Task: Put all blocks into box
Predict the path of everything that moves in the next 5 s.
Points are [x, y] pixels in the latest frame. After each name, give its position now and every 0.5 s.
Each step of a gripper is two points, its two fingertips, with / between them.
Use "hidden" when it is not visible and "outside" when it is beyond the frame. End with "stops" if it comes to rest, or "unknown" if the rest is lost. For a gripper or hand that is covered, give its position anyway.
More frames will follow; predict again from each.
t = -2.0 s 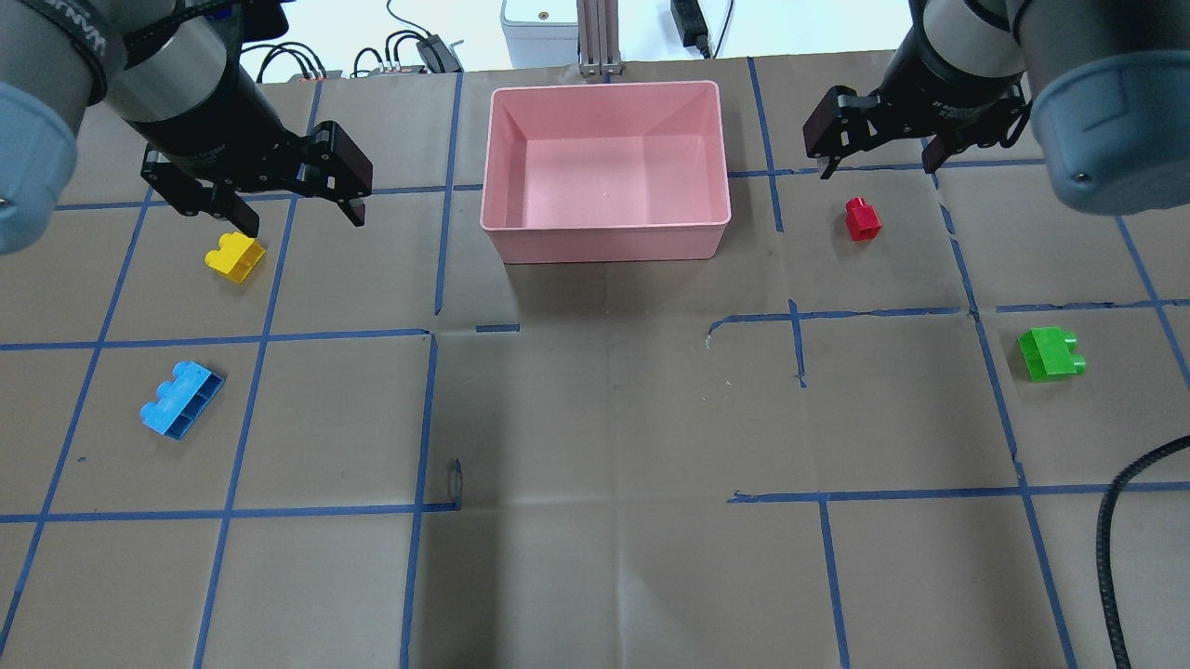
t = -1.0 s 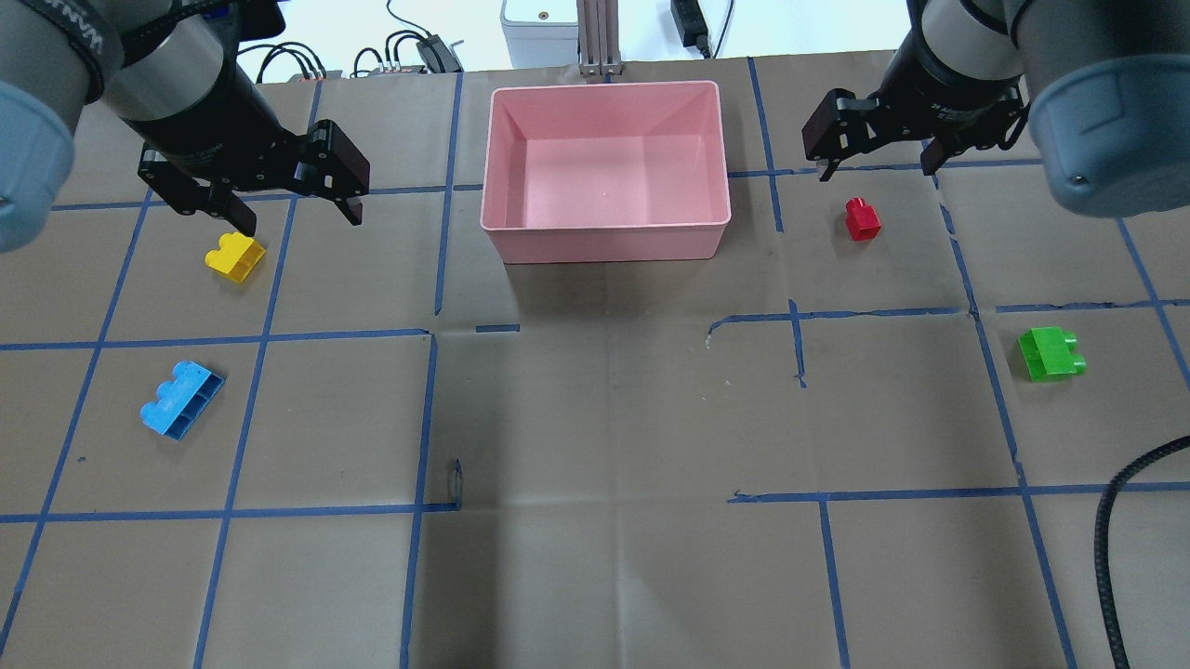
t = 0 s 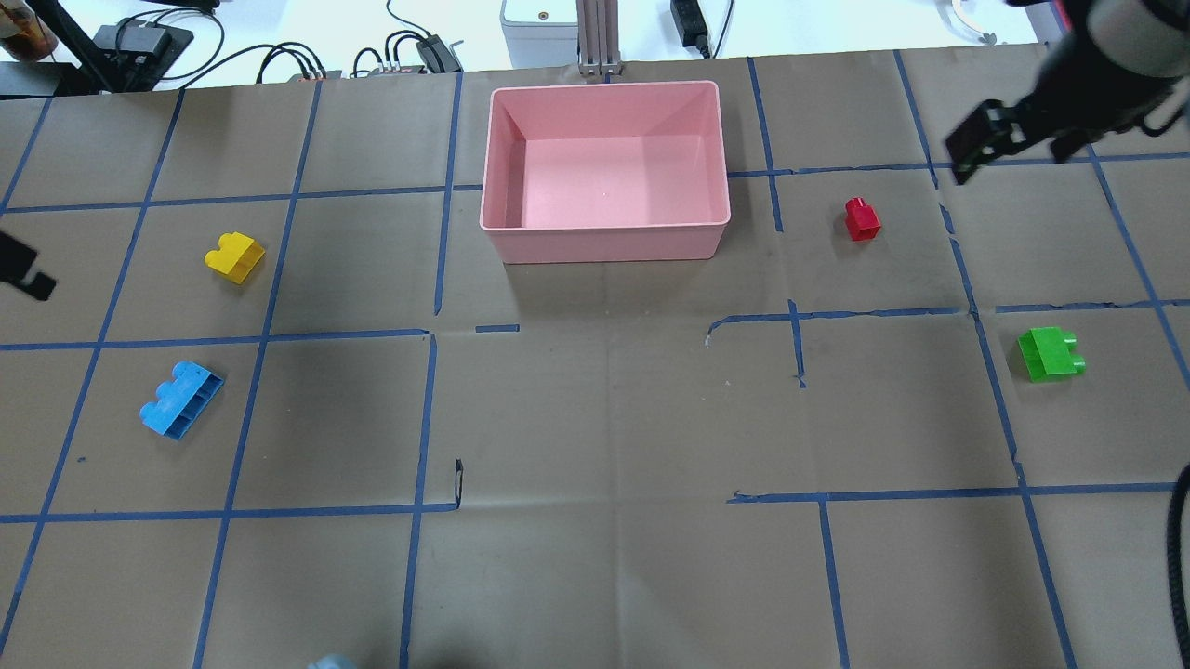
blue block: [180, 400] [180, 400] [180, 400] [180, 400] [180, 400] [180, 400] [180, 400] [176, 396] [123, 332] [83, 258] [164, 183]
green block: [1051, 353] [1051, 353] [1051, 353] [1051, 353] [1053, 353] [1068, 340] [1102, 285] [1073, 187] [858, 130] [646, 106] [610, 197]
robot's left gripper: outside/[53, 294] outside/[32, 330] [47, 305]/[97, 329] [104, 318]/[149, 339] [157, 355]/[204, 378] [175, 373]/[220, 395] [177, 379]/[215, 399] [178, 378]/[208, 394] [136, 342]/[169, 357] [76, 240]/[117, 248] [153, 171]/[197, 171]
robot's right gripper: [966, 180]/[1057, 162] [1082, 257]/[1161, 251] [1044, 314]/[1114, 311] [1031, 342]/[1098, 341] [1032, 360]/[1097, 360] [1045, 366]/[1093, 366] [1113, 309]/[1117, 309] [1095, 196]/[1099, 195] [845, 123]/[849, 122] [654, 98]/[658, 97] [622, 80]/[663, 58]

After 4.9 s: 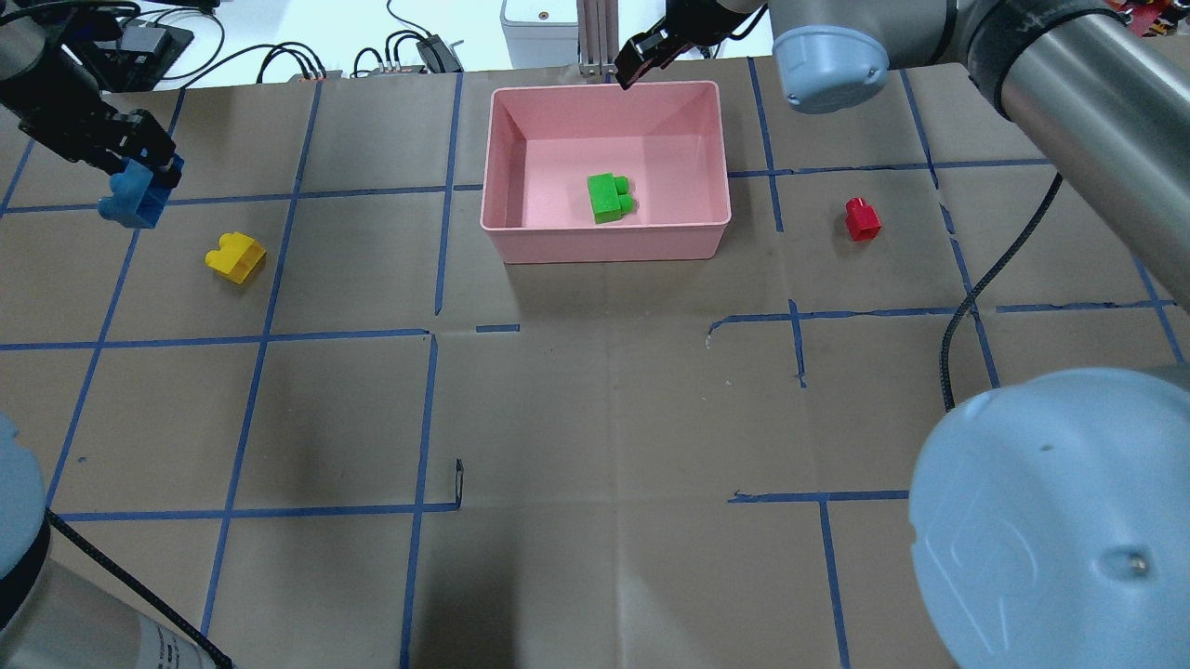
blue block: [138, 193] [325, 117] [456, 103] [554, 148] [550, 191] stops
red block: [861, 219] [861, 219] [861, 219] [861, 219] [861, 219] [861, 219] [862, 214] [846, 185] [737, 125] [650, 118] [616, 146]
robot's left gripper: [136, 180]/[179, 180] [310, 112]/[353, 105] [485, 119]/[526, 106] [531, 149]/[584, 134] [478, 110]/[543, 92] [281, 90]/[352, 79] [145, 124]/[207, 131] [154, 158]/[201, 178] [209, 217]/[252, 237] [217, 241]/[260, 261] [216, 252]/[249, 267]
robot's right gripper: [623, 82]/[659, 63] [735, 89]/[794, 58] [844, 150]/[913, 128] [848, 220]/[912, 206] [842, 230]/[902, 218] [832, 225]/[888, 215] [842, 228]/[874, 223] [861, 187]/[885, 182] [761, 113]/[786, 107] [615, 90]/[637, 82] [590, 86]/[642, 64]

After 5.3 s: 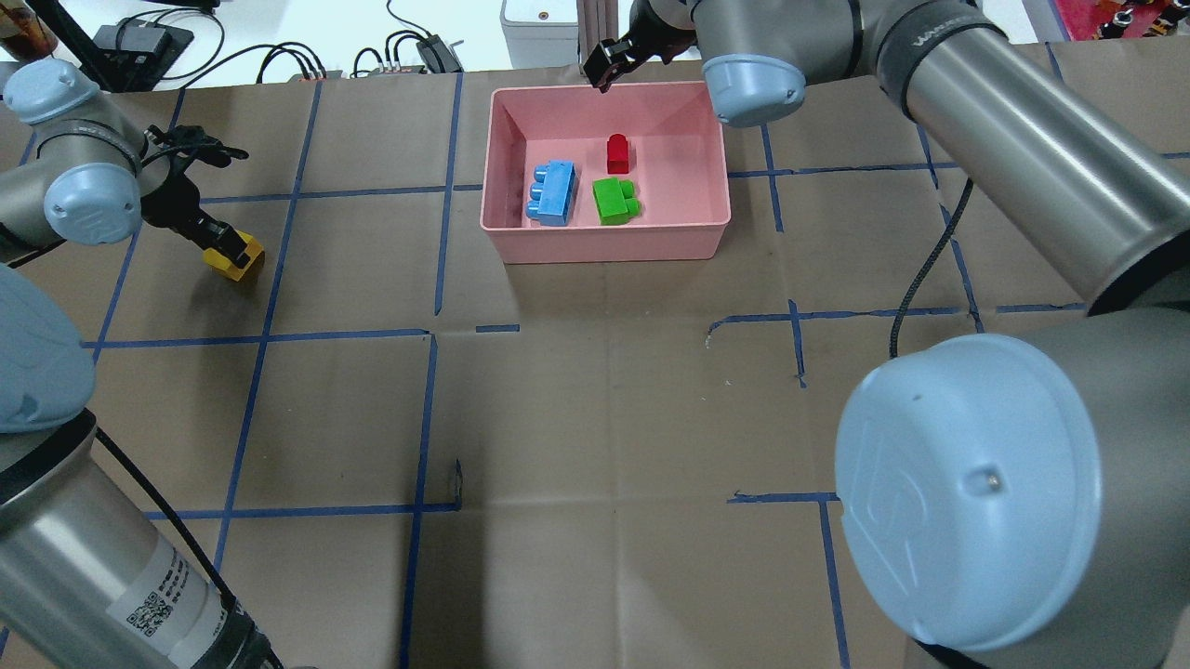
yellow block: [232, 255] [207, 213] [181, 171] [289, 109] [474, 104] [546, 138] [537, 151] [524, 160] stops
robot's left gripper: [215, 250]/[244, 263] [200, 231]/[230, 244] [161, 166]/[198, 174] [269, 114]/[312, 108] [449, 112]/[490, 96] [531, 147]/[570, 131] [504, 122]/[565, 101] [387, 88]/[462, 76] [310, 132]/[396, 129] [254, 203]/[344, 207] [252, 224]/[344, 226]
robot's right gripper: [613, 85]/[672, 59] [741, 116]/[815, 92] [783, 169]/[880, 156] [809, 247]/[913, 234] [817, 304]/[920, 290] stops

